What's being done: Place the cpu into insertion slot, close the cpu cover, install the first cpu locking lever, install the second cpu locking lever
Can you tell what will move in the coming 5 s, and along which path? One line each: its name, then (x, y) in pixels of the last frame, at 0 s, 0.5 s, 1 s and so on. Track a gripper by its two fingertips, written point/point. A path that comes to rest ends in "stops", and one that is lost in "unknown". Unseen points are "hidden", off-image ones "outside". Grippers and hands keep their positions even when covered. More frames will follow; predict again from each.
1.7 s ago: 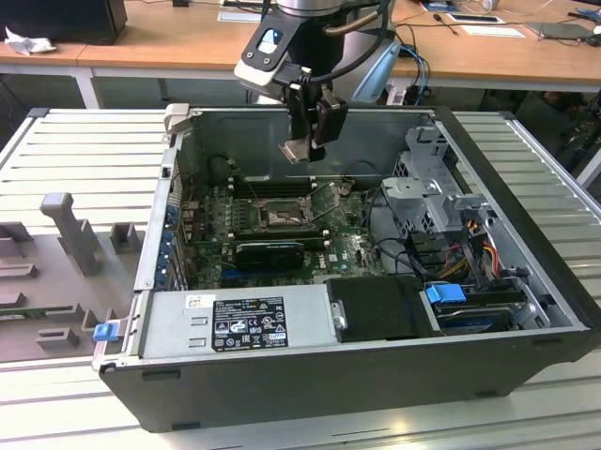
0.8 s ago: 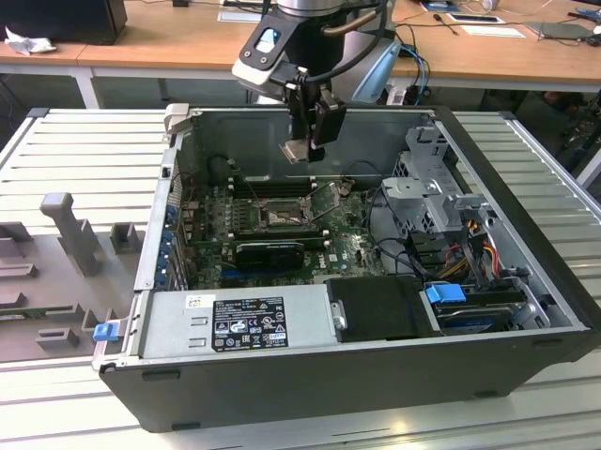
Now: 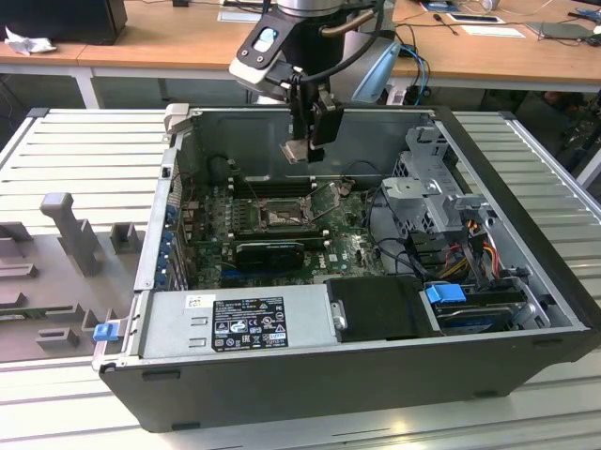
silver square CPU: (300, 151) (300, 151) (300, 153) (300, 154) (300, 156) (300, 158) (300, 160) (300, 161) stops
gripper: (314, 162)/(302, 143) (313, 163)/(304, 143) (312, 164)/(304, 144) (312, 165)/(304, 146) (312, 167)/(304, 147) (312, 169)/(304, 150) (312, 171)/(304, 151) (311, 172)/(304, 153) stops

